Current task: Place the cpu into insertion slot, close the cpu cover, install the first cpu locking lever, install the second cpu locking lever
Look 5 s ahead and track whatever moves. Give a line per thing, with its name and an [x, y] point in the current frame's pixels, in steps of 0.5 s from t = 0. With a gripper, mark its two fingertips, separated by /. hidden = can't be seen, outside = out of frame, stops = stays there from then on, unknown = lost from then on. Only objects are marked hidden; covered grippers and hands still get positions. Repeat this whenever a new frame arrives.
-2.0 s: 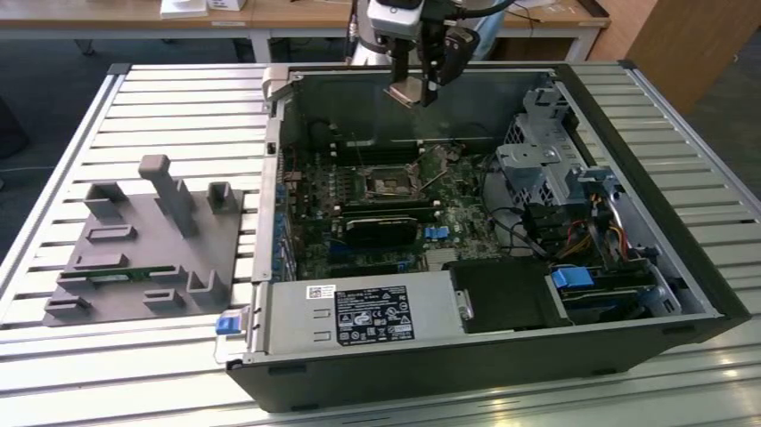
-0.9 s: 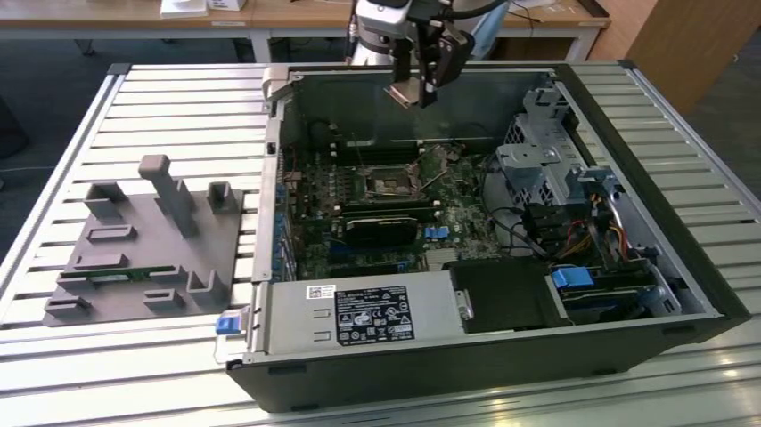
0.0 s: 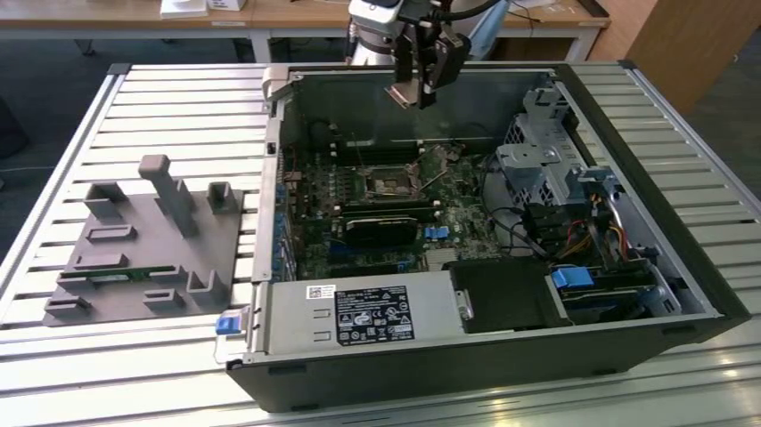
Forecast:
gripper: [423, 115]/[404, 94] [423, 116]/[405, 95] [423, 118]/[405, 96] [422, 118]/[406, 97] [422, 119]/[407, 97] [421, 121]/[407, 99] [421, 123]/[408, 101] [420, 125]/[408, 102] stops

